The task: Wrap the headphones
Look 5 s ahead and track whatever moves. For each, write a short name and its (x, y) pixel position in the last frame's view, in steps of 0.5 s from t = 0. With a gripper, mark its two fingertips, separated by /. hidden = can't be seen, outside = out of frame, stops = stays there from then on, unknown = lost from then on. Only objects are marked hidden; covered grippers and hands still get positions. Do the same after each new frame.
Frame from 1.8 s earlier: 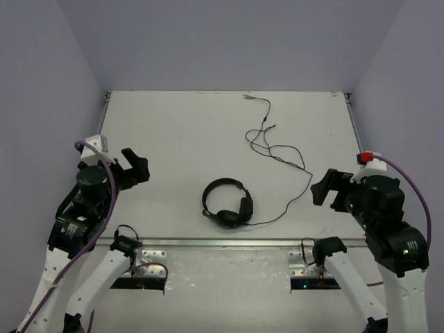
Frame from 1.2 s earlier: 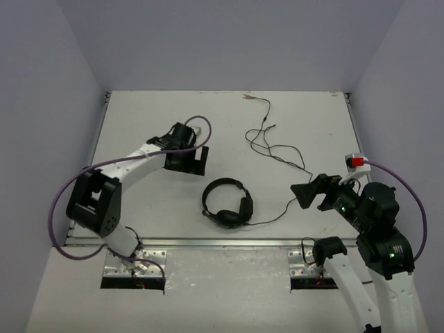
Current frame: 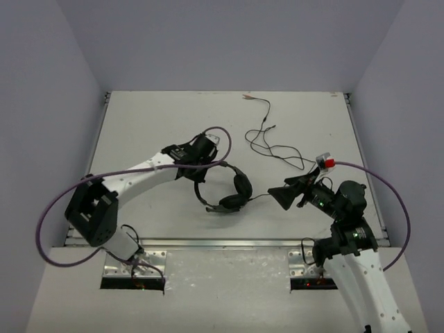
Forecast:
black wired headphones: (224, 187) (209, 174) (197, 165) (192, 161) (196, 161) (222, 187) (225, 175) (191, 144) (178, 104) (183, 87) (180, 90)
robot's left gripper: (199, 178)/(199, 178) (169, 169)/(169, 169) (163, 160)/(163, 161) (157, 154)/(157, 154) (156, 149)/(157, 149) (196, 176)/(197, 176) (201, 172)/(201, 172) (170, 145)/(170, 145) (163, 126)/(163, 126) (171, 119)/(171, 119) (159, 121)/(159, 120)
robot's right gripper: (269, 189)/(284, 180) (250, 185)/(263, 169) (245, 171)/(258, 156) (247, 160)/(253, 153) (259, 149)/(259, 149) (257, 137)/(257, 137) (254, 151)/(254, 151) (240, 135)/(244, 132) (201, 145)/(201, 145) (190, 165)/(190, 165) (201, 184)/(201, 184)

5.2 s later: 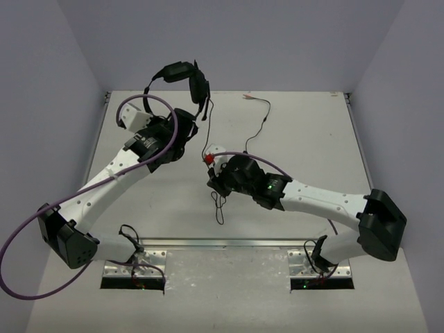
black wired headphones: (178, 92) (176, 94) (169, 93) (166, 94) (166, 100) (169, 115) (186, 129) (207, 142) (233, 161) (234, 161) (232, 166)
robot's left gripper: (159, 122)/(159, 122) (157, 123)/(157, 123) (151, 121)/(151, 121) (153, 120)/(154, 120) (151, 128)/(151, 127) (150, 140)/(150, 140) (164, 146)/(164, 146) (183, 150)/(183, 150) (203, 157)/(203, 157) (207, 156)/(207, 156) (205, 163)/(205, 163)
robot's right gripper: (207, 184)/(207, 184) (201, 198)/(201, 198) (213, 199)/(213, 199) (201, 208)/(201, 208) (169, 201)/(169, 201) (185, 203)/(185, 203) (202, 160)/(202, 160) (211, 144)/(211, 144) (239, 122)/(239, 122) (271, 110)/(272, 109) (246, 115)/(246, 115)

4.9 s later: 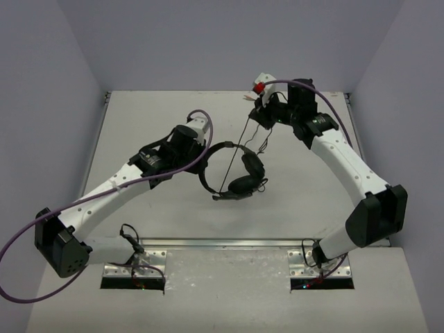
black wired headphones: (233, 171) (227, 146) (197, 84) (185, 63) (164, 67) (157, 89) (188, 118) (210, 139) (229, 172) (229, 186) (220, 152)
robot's left gripper: (206, 164)/(206, 164) (198, 139)/(199, 139) (160, 85)/(161, 85) (150, 75)/(150, 74) (130, 81)/(130, 81) (125, 100)/(125, 100) (159, 124)/(159, 124) (180, 131)/(180, 131) (211, 163)/(212, 163) (202, 181)/(203, 181) (192, 155)/(192, 156)
robot's right gripper: (250, 114)/(250, 114) (228, 122)/(230, 119) (189, 146)/(190, 144) (208, 178)/(208, 178) (224, 216)/(224, 216) (223, 201)/(223, 201) (234, 138)/(234, 138) (248, 75)/(248, 75) (286, 44)/(286, 44) (287, 57)/(287, 57) (264, 88)/(264, 88)

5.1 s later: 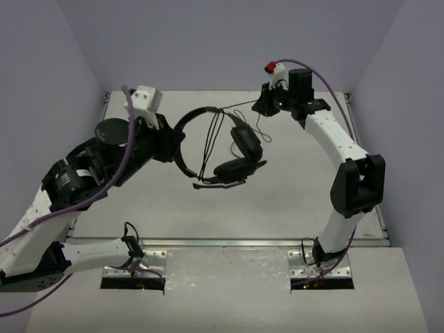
black wired headphones: (219, 147) (225, 73) (217, 47) (197, 67) (195, 96) (212, 135) (228, 146) (229, 146) (243, 169) (252, 187) (242, 185)
robot's left gripper: (183, 134)/(184, 134) (181, 74)/(182, 73) (173, 58)/(173, 58) (158, 74)/(159, 74) (154, 104)/(155, 104) (181, 133)/(181, 133) (205, 144)/(205, 144) (199, 148)/(200, 149) (217, 166)/(218, 167) (230, 184)/(230, 185) (216, 171)/(217, 172)
robot's right gripper: (253, 106)/(253, 106) (199, 132)/(199, 132) (173, 174)/(173, 174) (199, 208)/(199, 208) (187, 194)/(187, 194) (200, 130)/(200, 130) (229, 107)/(229, 107) (257, 111)/(257, 111) (249, 116)/(249, 116) (251, 127)/(251, 127) (251, 133)/(251, 133)

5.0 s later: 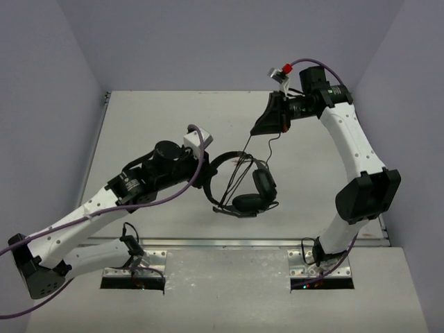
black wired headphones: (241, 185) (228, 210) (226, 186) (229, 174) (228, 143) (223, 77) (195, 69) (183, 97) (199, 124) (221, 153) (226, 154)
robot's left gripper: (216, 171)/(217, 172) (212, 184)/(213, 185) (200, 170)/(200, 170) (201, 167)/(202, 167) (197, 129)/(198, 130) (182, 70)/(183, 70) (156, 77)/(157, 77) (147, 107)/(147, 106) (175, 128)/(176, 128) (208, 143)/(208, 143) (202, 129)/(203, 129)
robot's right gripper: (251, 133)/(251, 133) (252, 129)/(252, 129) (256, 119)/(256, 119) (261, 118)/(261, 118) (226, 137)/(227, 135) (190, 159)/(190, 158) (194, 194)/(194, 194) (192, 166)/(192, 166) (212, 137)/(212, 137) (265, 98)/(265, 98) (280, 102)/(280, 102)

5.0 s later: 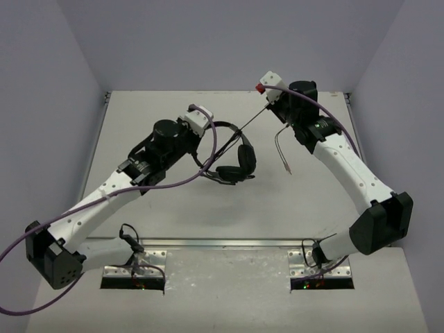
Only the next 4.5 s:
black wired headphones: (225, 153) (219, 136) (214, 116) (205, 88) (199, 85) (199, 119) (216, 140) (234, 156) (239, 162) (236, 165)
robot's left gripper: (204, 131)/(204, 132) (198, 127)/(199, 127) (179, 105)/(180, 105) (166, 86)/(167, 86) (155, 84)/(156, 84) (158, 118)/(159, 118) (188, 134)/(189, 134) (209, 147)/(210, 147) (216, 152)/(217, 152) (210, 157)/(211, 158)
robot's right gripper: (280, 102)/(280, 102) (253, 109)/(254, 109) (204, 128)/(204, 127) (198, 138)/(198, 138) (194, 165)/(194, 165) (195, 173)/(195, 173) (211, 157)/(211, 157) (228, 143)/(228, 143) (234, 141)/(234, 141) (242, 139)/(243, 136)

